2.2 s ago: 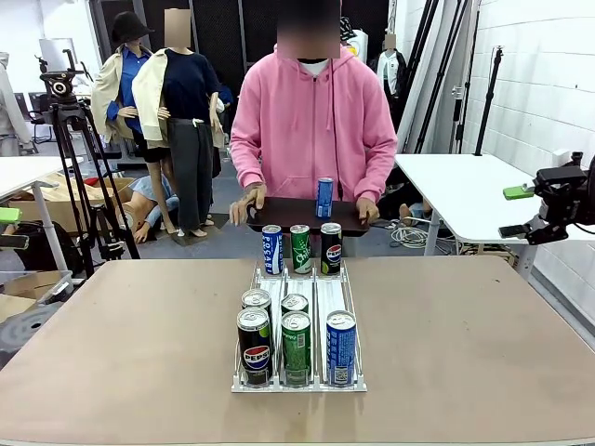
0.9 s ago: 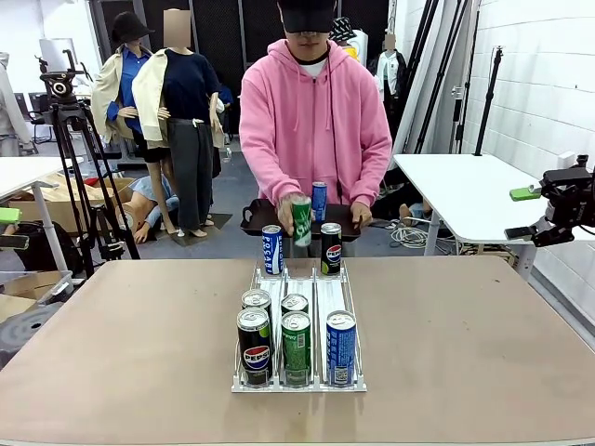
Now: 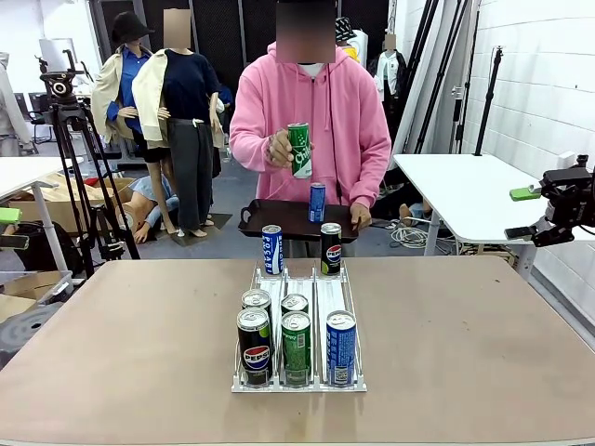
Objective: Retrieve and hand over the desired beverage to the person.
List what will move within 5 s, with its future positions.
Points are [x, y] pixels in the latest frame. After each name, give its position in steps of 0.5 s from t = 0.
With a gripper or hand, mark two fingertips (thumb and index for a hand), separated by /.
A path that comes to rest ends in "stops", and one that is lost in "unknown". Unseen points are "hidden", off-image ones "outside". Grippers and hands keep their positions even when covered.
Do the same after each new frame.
green soda can: [299, 151] [299, 151] [299, 153] [299, 164] [300, 201] [300, 247] stops
hand on the left: [312, 146]/[291, 149] [312, 146]/[291, 149] [311, 148]/[290, 151] [311, 159]/[291, 162] [311, 195]/[291, 200] [312, 241]/[290, 247] [304, 228]/[286, 240] [249, 210]/[237, 223] stops
robot's left gripper: [20, 219]/[27, 242] [20, 219]/[27, 242] [20, 219]/[27, 242] [20, 219]/[27, 242] [20, 219]/[27, 242] [20, 219]/[27, 242] [20, 219]/[27, 242] [20, 219]/[27, 242] [20, 219]/[27, 242] [18, 206]/[35, 236] [77, 198]/[84, 229]

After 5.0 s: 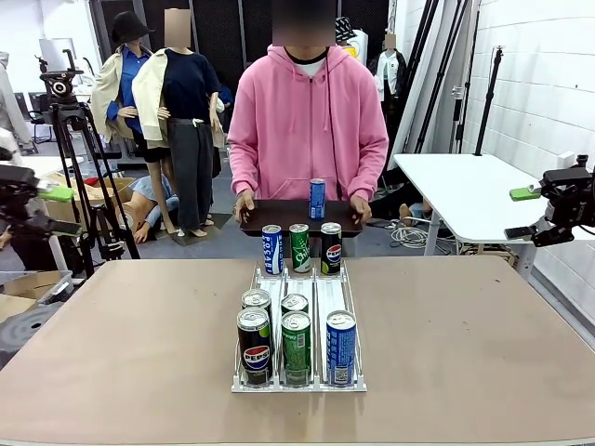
robot's left gripper: [77, 198]/[84, 229] [144, 177]/[141, 211] [203, 198]/[190, 230] [255, 222]/[230, 245] [296, 242]/[260, 255] [306, 270]/[265, 275] [305, 294]/[263, 292] [305, 302]/[262, 299] [304, 300]/[261, 297] [305, 301]/[263, 298] [313, 303]/[272, 295]

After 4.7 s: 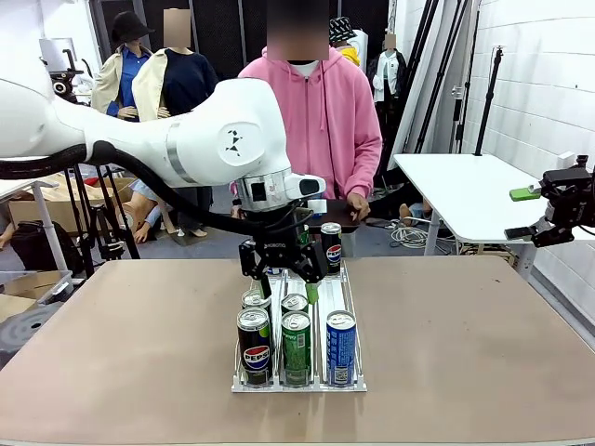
green soda can: [297, 349] [297, 349] [297, 349] [297, 349] [297, 349] [297, 349] [297, 349] [296, 349] [295, 348] [302, 326] [309, 303]
robot's left gripper: [311, 301]/[268, 297] [312, 306]/[271, 296] [317, 317]/[276, 304] [317, 332]/[276, 315] [316, 327]/[276, 310] [313, 330]/[274, 313] [314, 337]/[276, 320] [309, 342]/[281, 329] [307, 340]/[284, 330] [307, 340]/[284, 330] [312, 331]/[288, 320]

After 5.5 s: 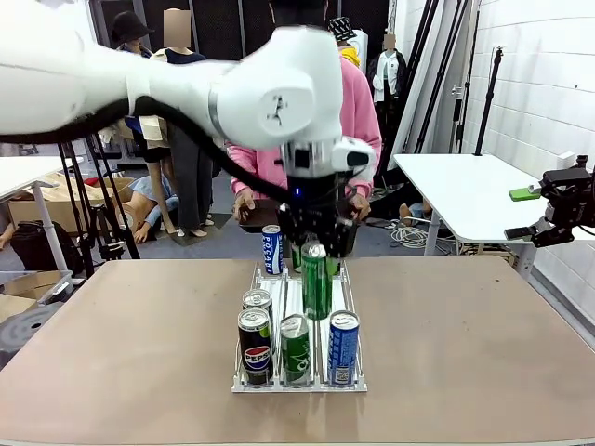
green soda can: [316, 281] [300, 232] [223, 214] [147, 212] [122, 217] [124, 219] [124, 219] [124, 218] [126, 220] [128, 221] [130, 223]
dark brown tray: [300, 216] [300, 216] [300, 216] [299, 216] [298, 216] [299, 210] [301, 199] [303, 188] [301, 200] [298, 218] [295, 236]
blue drink can: hidden [315, 196] [315, 196] [315, 197] [314, 197] [315, 190] [318, 178] [320, 167] [321, 176] [321, 190] [321, 203]
hand on the left: [252, 207]/[238, 220] [252, 207]/[238, 220] [251, 207]/[237, 220] [250, 207]/[237, 220] [249, 208]/[236, 221] [247, 201]/[235, 214] [246, 188]/[234, 203] [245, 175]/[233, 191] [235, 186]/[221, 204] [223, 203]/[206, 223] [211, 219]/[192, 242]
hand on the right: [359, 210]/[358, 219] [359, 210]/[358, 219] [358, 210]/[357, 219] [358, 210]/[356, 219] [357, 211]/[356, 220] [359, 203]/[359, 214] [361, 190]/[364, 203] [364, 177]/[370, 192] [372, 188]/[376, 204] [381, 205]/[383, 222] [390, 221]/[390, 240]
robot's left gripper: [330, 273]/[305, 263] [318, 221]/[292, 210] [250, 204]/[222, 194] [153, 202]/[119, 193] [140, 206]/[104, 199] [141, 208]/[105, 201] [141, 208]/[105, 200] [141, 208]/[105, 200] [141, 208]/[105, 200] [141, 208]/[105, 200] [147, 211]/[111, 204]

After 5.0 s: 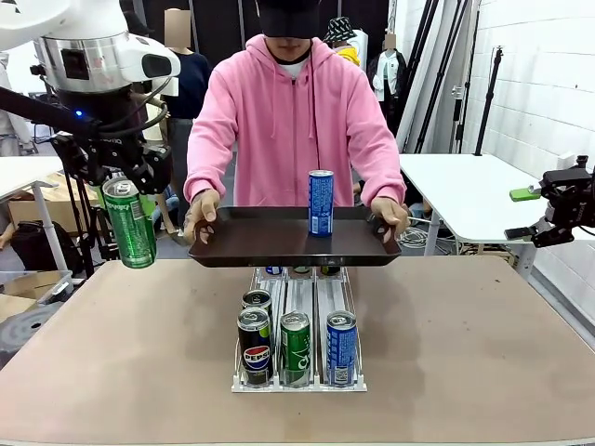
green soda can: [130, 223] [164, 215] [197, 207] [224, 199] [237, 201] [240, 212] [238, 223] stops
dark brown tray: [295, 236] [294, 241] [293, 246] stops
blue drink can: [321, 203] [321, 208] [321, 212] stops
hand on the left: [211, 219]/[192, 242] [210, 223]/[191, 245] [208, 226]/[191, 248] [201, 232]/[191, 250] [191, 238]/[189, 251] [189, 238]/[188, 250] [189, 239]/[188, 251] [188, 239]/[188, 252] [189, 241]/[189, 253] [189, 238]/[189, 250] [190, 236]/[189, 247]
hand on the right: [390, 221]/[390, 240] [391, 227]/[389, 245] [392, 233]/[388, 251] stops
robot's left gripper: [147, 211]/[111, 204] [172, 202]/[138, 198] [213, 196]/[183, 194] [237, 183]/[210, 183] [249, 187]/[224, 189] [253, 198]/[228, 199] [251, 208]/[226, 208] [247, 211]/[221, 209] [253, 202]/[218, 200] [269, 177]/[225, 175] [270, 177]/[224, 174]

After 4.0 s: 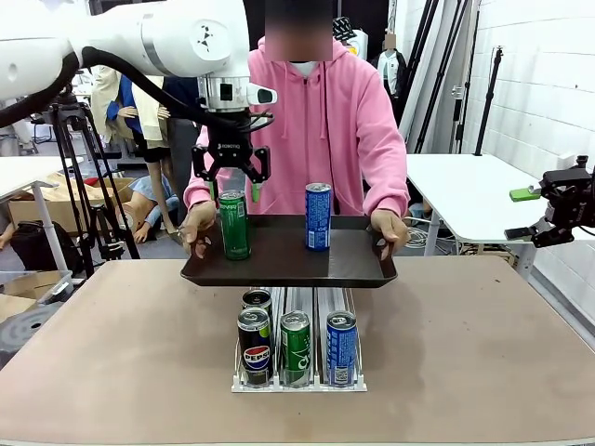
green soda can: [234, 225] [235, 223] [236, 221] [236, 218] [237, 216] [247, 201] [295, 170] [361, 147] [411, 146] [452, 156] [480, 166]
dark brown tray: [289, 251] [289, 249] [290, 247] [290, 244] [291, 242] [300, 227] [341, 192] [389, 165] [420, 159] [450, 168] [470, 178]
blue drink can: [318, 217] [318, 216] [318, 214] [318, 212] [319, 209] [326, 195] [356, 164] [390, 140] [410, 139] [435, 148] [456, 159]
hand on the left: [189, 241]/[189, 253] [189, 238]/[189, 250] [190, 236]/[189, 247] [191, 233]/[190, 244] [193, 231]/[191, 243] [200, 217]/[200, 232] [259, 186]/[260, 202] [341, 163]/[341, 176] [403, 163]/[400, 173] [453, 174]/[449, 184] [486, 185]/[481, 194]
hand on the right: [390, 239]/[385, 256] [390, 237]/[385, 255] [390, 235]/[384, 253] [390, 233]/[384, 251] [390, 231]/[384, 248] [395, 214]/[390, 232] [416, 176]/[411, 191] [430, 145]/[427, 157] [417, 138]/[418, 146] [430, 145]/[432, 153] outside
robot's left gripper: [253, 202]/[218, 200] [269, 177]/[225, 175] [270, 177]/[224, 174] [270, 178]/[224, 174] [270, 178]/[224, 174] [263, 160]/[214, 160] [179, 118]/[121, 135] [51, 120]/[11, 176] [45, 168]/[20, 228] [36, 160]/[9, 220] outside

